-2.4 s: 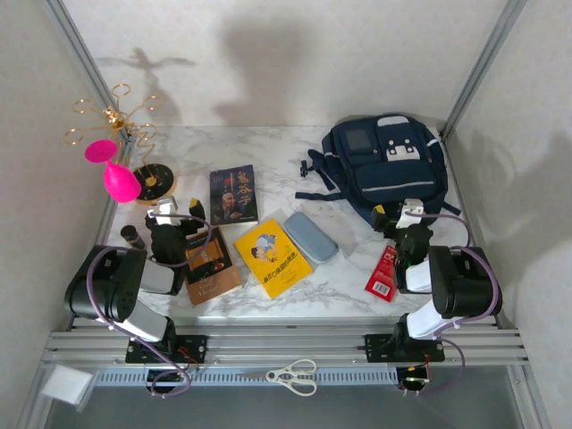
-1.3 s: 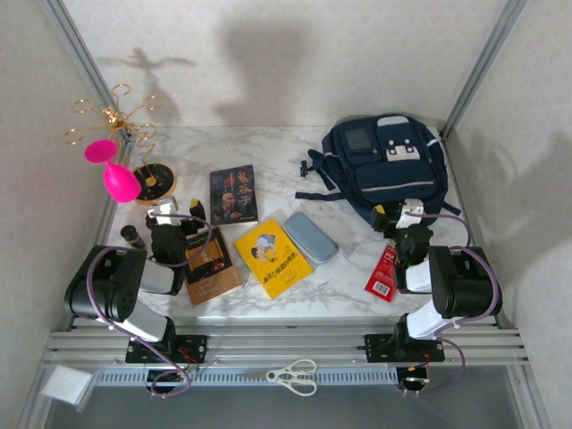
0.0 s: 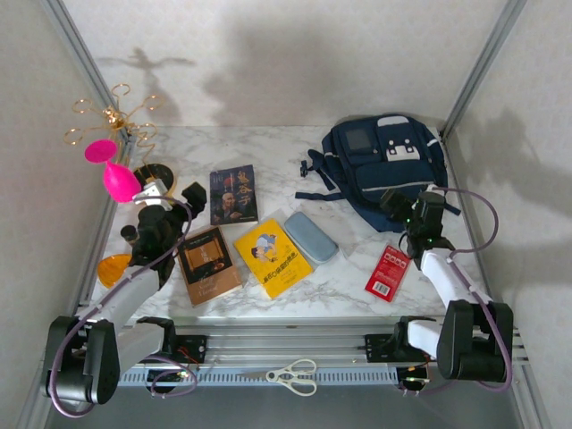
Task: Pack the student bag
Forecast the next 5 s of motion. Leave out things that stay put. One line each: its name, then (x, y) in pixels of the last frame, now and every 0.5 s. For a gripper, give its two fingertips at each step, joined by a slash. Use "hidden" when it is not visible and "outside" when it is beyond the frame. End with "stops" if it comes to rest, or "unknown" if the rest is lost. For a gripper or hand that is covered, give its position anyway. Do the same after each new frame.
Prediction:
navy backpack: (384, 170) (384, 170) (383, 169) (371, 169) (347, 171) (338, 172) (338, 172) (319, 172) stops
yellow book: (273, 258) (273, 258) (273, 258) (273, 258) (272, 259) (271, 261) (271, 261) (255, 266) stops
brown book: (207, 265) (207, 265) (207, 265) (207, 265) (207, 265) (207, 265) (207, 265) (190, 281) stops
light blue pencil case: (310, 238) (310, 238) (310, 238) (310, 238) (308, 237) (301, 234) (301, 234) (282, 237) stops
left gripper: (159, 181)/(198, 184) (184, 203)/(216, 192) (221, 216)/(251, 207) (248, 213)/(274, 211) (249, 212)/(274, 209) (256, 208)/(282, 204) (280, 208)/(306, 206) (282, 209)/(306, 208) (302, 209)/(324, 212) (323, 211)/(341, 220) (328, 213)/(346, 223)
right gripper: (384, 198)/(416, 190) (397, 200)/(419, 190) (396, 199)/(405, 190) (372, 203)/(379, 195) (325, 199)/(331, 191) (341, 182)/(350, 170) (346, 198)/(354, 189) (306, 202)/(313, 192) (361, 200)/(370, 188) (357, 204)/(367, 191) (362, 198)/(366, 194)

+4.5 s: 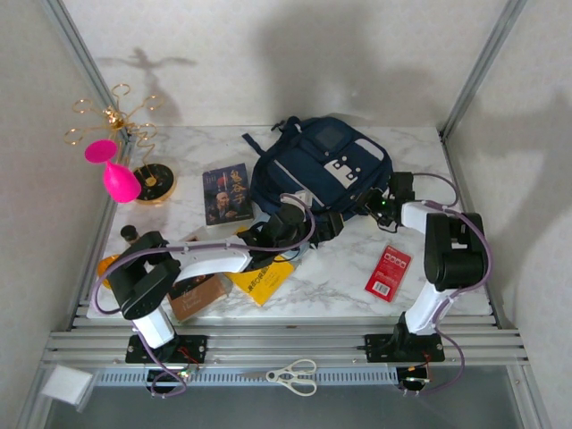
navy backpack: (319, 172) (319, 172) (320, 170) (319, 172) (320, 173) (320, 173) (322, 171) (327, 167) (333, 164) stops
left gripper: (323, 211)/(341, 220) (328, 213)/(346, 223) (337, 217)/(353, 229) (339, 217)/(357, 232) (338, 210)/(357, 221) (340, 202)/(355, 209) (341, 203)/(351, 207) (342, 205)/(348, 208) (340, 208)/(347, 214) (347, 200)/(360, 208) (347, 199)/(357, 205)
right gripper: (357, 204)/(367, 191) (362, 198)/(366, 194) (362, 189)/(366, 184) (357, 186)/(361, 182) (356, 188)/(359, 183) (357, 186)/(360, 182) (362, 184)/(366, 179) (370, 178)/(373, 174) (375, 171)/(379, 167) stops

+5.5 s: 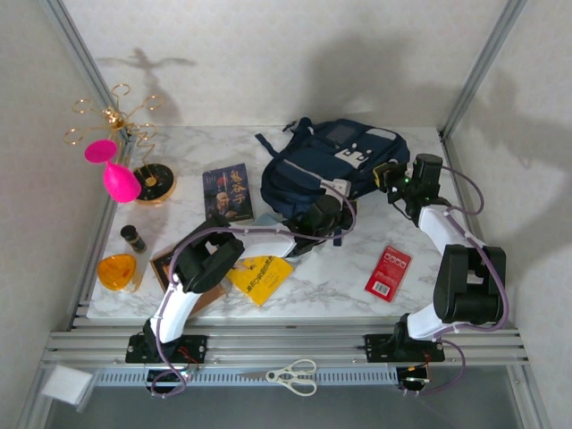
left gripper: (348, 198)/(354, 201) (345, 204)/(353, 207) (341, 206)/(359, 213) (341, 198)/(359, 206) (346, 189)/(356, 193) (352, 183)/(357, 185) (345, 194)/(350, 196) (342, 199)/(347, 201) (340, 202)/(345, 205) (343, 199)/(349, 202) (346, 201)/(351, 204)
right gripper: (374, 172)/(377, 167) (380, 170)/(383, 166) (374, 168)/(378, 164) (373, 169)/(377, 164) (372, 168)/(375, 164) (372, 169)/(375, 164) (369, 174)/(373, 170) (377, 174)/(380, 170) (381, 176)/(384, 171) (391, 190)/(387, 164) (365, 215)/(358, 189)

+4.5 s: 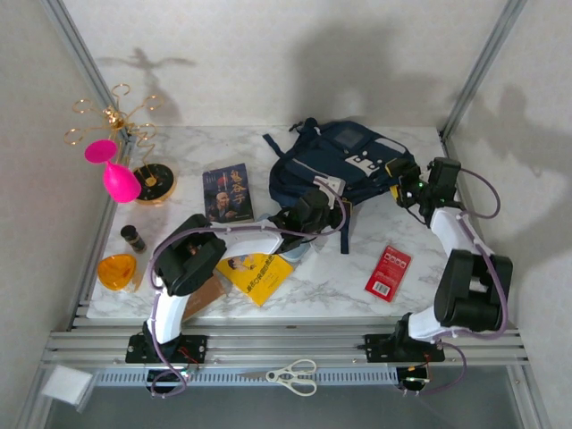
navy backpack: (338, 166) (339, 167) (338, 165) (341, 166) (342, 167) (342, 167) (347, 168) (348, 170) (349, 172) (350, 175) (350, 179)
left gripper: (343, 199)/(349, 202) (346, 201)/(351, 204) (345, 200)/(350, 203) (326, 206)/(331, 210) (328, 206)/(333, 209) (332, 205)/(336, 208) (325, 208)/(329, 212) (327, 213)/(331, 217) (332, 218)/(335, 222) (337, 223)/(340, 227) (340, 224)/(343, 228)
right gripper: (391, 190)/(387, 164) (365, 215)/(358, 189) (357, 195)/(357, 189) (361, 196)/(363, 189) (367, 204)/(359, 181) (347, 214)/(341, 192) (353, 203)/(355, 196) (353, 205)/(356, 200) (352, 209)/(355, 205) (350, 214)/(353, 209) (370, 209)/(373, 204)

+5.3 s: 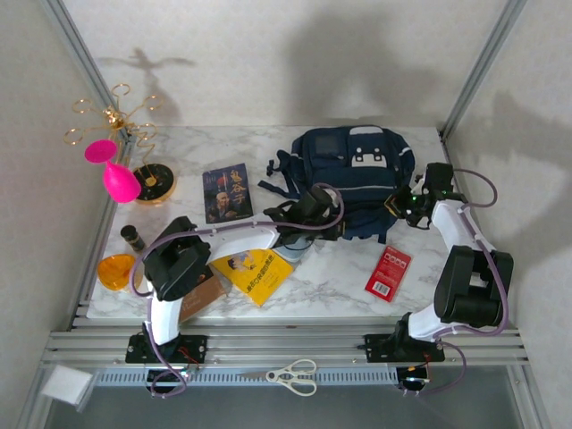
navy backpack: (349, 181) (348, 183) (347, 183) (348, 181) (350, 175) (350, 170) (349, 168) (340, 169) stops
left gripper: (342, 224)/(345, 228) (340, 225)/(343, 228) (338, 225)/(341, 229) (332, 220)/(335, 223) (318, 203)/(320, 207) (305, 186)/(307, 189) (298, 173)/(299, 177) (286, 171)/(288, 176) (249, 202)/(264, 211) (230, 240)/(249, 251) (230, 257)/(250, 268)
right gripper: (385, 205)/(389, 200) (372, 222)/(364, 204) (359, 229)/(349, 209) (355, 218)/(356, 209) (363, 205)/(367, 200) (365, 198)/(369, 194) (363, 198)/(366, 193) (343, 199)/(348, 193) (320, 217)/(326, 206) (290, 252)/(295, 240) (270, 269)/(273, 256)

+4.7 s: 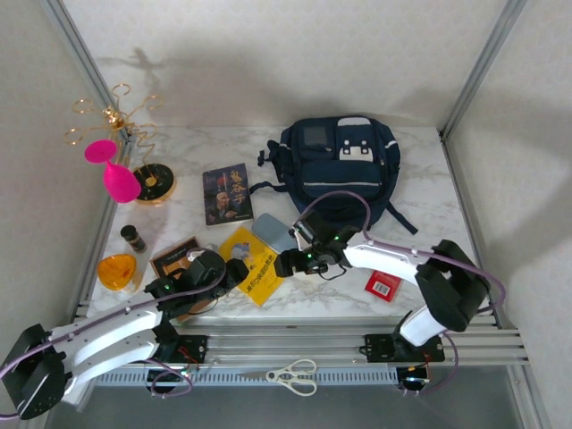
yellow book: (251, 266) (254, 263) (251, 262) (248, 262) (249, 253) (255, 231) (260, 211) (264, 202) (276, 201) (284, 193) (349, 178)
light blue pencil case: (281, 238) (281, 234) (282, 232) (283, 231) (286, 230) (292, 230) (297, 230) stops
left gripper: (227, 257)/(246, 268) (232, 256)/(253, 268) (229, 253)/(246, 266) (228, 252)/(241, 265) (231, 244)/(241, 256) (235, 222)/(244, 231) (238, 205)/(246, 213) (239, 208)/(247, 215) (251, 204)/(258, 212) (259, 200)/(266, 209) (269, 186)/(293, 198)
right gripper: (276, 272)/(280, 258) (266, 267)/(269, 254) (269, 271)/(270, 258) (273, 272)/(272, 261) (276, 261)/(274, 252) (276, 235)/(273, 228) (277, 214)/(275, 209) (290, 216)/(285, 209) (309, 225)/(291, 208) (304, 215)/(297, 205) (361, 195)/(358, 188)

